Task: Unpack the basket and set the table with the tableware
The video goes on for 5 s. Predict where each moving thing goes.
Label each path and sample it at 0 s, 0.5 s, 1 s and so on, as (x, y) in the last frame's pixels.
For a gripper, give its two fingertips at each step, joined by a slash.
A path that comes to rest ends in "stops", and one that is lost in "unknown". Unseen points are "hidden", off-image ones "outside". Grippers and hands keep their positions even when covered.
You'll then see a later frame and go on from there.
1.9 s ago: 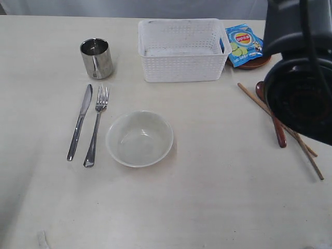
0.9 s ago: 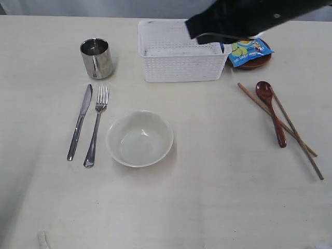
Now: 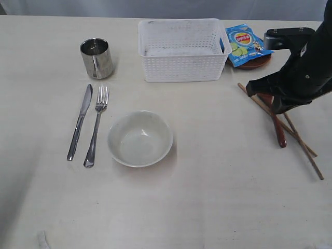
dark red wooden spoon: (272, 113) (272, 113) (272, 113) (272, 113) (267, 100) (218, 89) (190, 118) (167, 134) (155, 142) (156, 154) (156, 154)
wooden chopstick: (296, 133) (296, 133) (296, 133) (298, 133) (297, 134) (280, 138) (252, 145) (236, 148) (232, 149) stops
robot's right gripper: (276, 111)/(276, 111) (289, 123)/(289, 123) (268, 119)/(288, 119) (265, 130)/(282, 131) (269, 120)/(276, 120) (221, 102)/(228, 100) (192, 144)/(198, 138) (181, 160)/(187, 154) (162, 154)/(169, 147) (162, 153)/(177, 139) (209, 99)/(226, 90)

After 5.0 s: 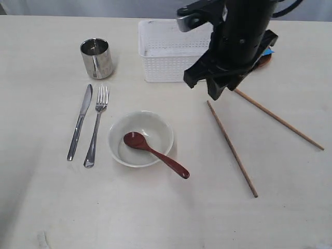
wooden chopstick: (232, 149) (232, 149) (232, 148) (199, 124) (157, 131) (137, 140) (139, 144) (141, 147) stops
robot's right gripper: (209, 99)/(226, 90) (219, 129)/(235, 122) (225, 143)/(228, 142) (206, 112)/(209, 111) (128, 112)/(132, 112) (133, 128)/(136, 128) (132, 133)/(142, 133) (141, 102)/(162, 101) (238, 69)/(255, 62) (254, 94)/(267, 88) (248, 111)/(260, 106)

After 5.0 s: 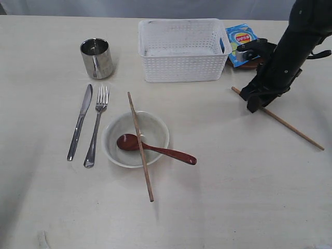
wooden chopstick: (278, 118) (256, 100) (219, 91) (156, 127) (147, 142) (150, 143) (148, 147) stops
robot's right gripper: (248, 111)/(260, 106) (254, 108)/(256, 107) (203, 60)/(206, 61) (128, 104)/(131, 104) (141, 111)/(144, 111) (141, 118)/(144, 118) (140, 118)/(145, 119) (129, 116)/(146, 119) (131, 128)/(149, 126) (125, 127)/(143, 126) (130, 127)/(148, 125)

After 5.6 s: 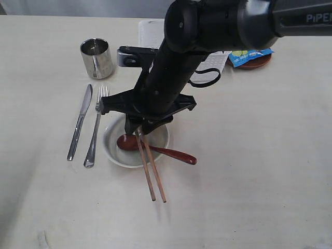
white plastic basket: (183, 50) (183, 50) (183, 50) (183, 50) (183, 50) (190, 23) (271, 9) (325, 35) (317, 46) (285, 45) (244, 48)
blue bag of chips: (246, 45) (246, 45) (246, 45) (246, 45) (246, 45) (255, 45) (261, 45) (261, 45) (253, 44) (223, 49) (181, 58)
brown wooden plate: (246, 52) (246, 52) (246, 52) (246, 52) (246, 52) (254, 52) (260, 52) (260, 52) (255, 52) (228, 57) (187, 65)
robot's right gripper: (126, 132)/(144, 130) (120, 123)/(138, 123) (138, 71)/(157, 69) (192, 26)/(205, 14) (179, 59)/(196, 40) (182, 30)/(183, 29) outside (314, 37)/(316, 37) (299, 45)/(301, 45) (249, 45)/(250, 45) (204, 58)/(205, 58)

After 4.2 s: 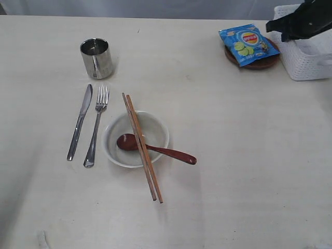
white plastic basket: (310, 43) (269, 46) (234, 50) (224, 58) (236, 62) (239, 64) (236, 64) stops
blue bag of chips: (248, 44) (206, 53) (169, 61) (153, 65) (149, 66) stops
brown wooden plate: (252, 52) (211, 60) (176, 68) (160, 71) (157, 72) stops
robot's right gripper: (278, 43)/(279, 43) (231, 51)/(232, 50) (192, 62)/(193, 61) (184, 58)/(186, 58) (209, 54)/(210, 54) (209, 54)/(210, 55) (200, 60)/(201, 60) (195, 60)/(203, 61) (206, 14)/(216, 14) (245, 38)/(245, 38) (283, 9)/(283, 9)

